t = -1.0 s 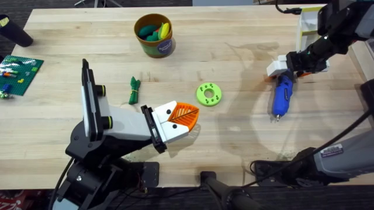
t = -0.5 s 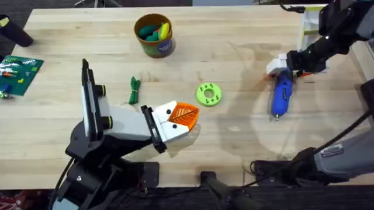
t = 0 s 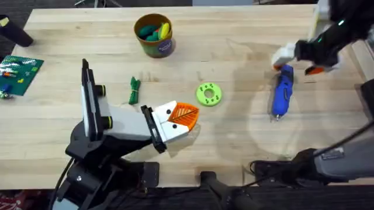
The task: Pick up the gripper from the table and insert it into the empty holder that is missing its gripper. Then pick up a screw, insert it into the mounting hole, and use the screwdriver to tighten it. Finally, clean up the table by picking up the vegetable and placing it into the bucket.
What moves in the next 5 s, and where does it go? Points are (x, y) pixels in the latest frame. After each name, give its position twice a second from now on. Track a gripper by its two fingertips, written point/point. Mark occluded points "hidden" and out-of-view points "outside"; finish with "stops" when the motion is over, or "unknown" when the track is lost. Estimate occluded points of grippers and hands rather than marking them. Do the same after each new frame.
blue electric screwdriver: (283, 93) (283, 93) (283, 93) (282, 93) (281, 93) (280, 90) (285, 79) hidden hidden hidden (226, 2)
robot's right gripper: (279, 68)/(307, 72) (278, 67)/(305, 76) (272, 76)/(298, 84) (269, 79)/(292, 86) (280, 81)/(282, 82) (281, 82)/(281, 82) (298, 46)/(298, 46) outside outside outside outside

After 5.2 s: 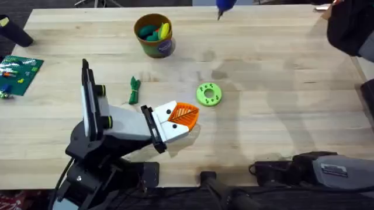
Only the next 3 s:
blue electric screwdriver: (226, 2) (215, 7) (209, 12) (193, 22) (177, 32) (165, 41) (161, 45)
robot's right gripper: outside outside outside outside outside (150, 12)/(150, 12) (146, 20)/(146, 20)

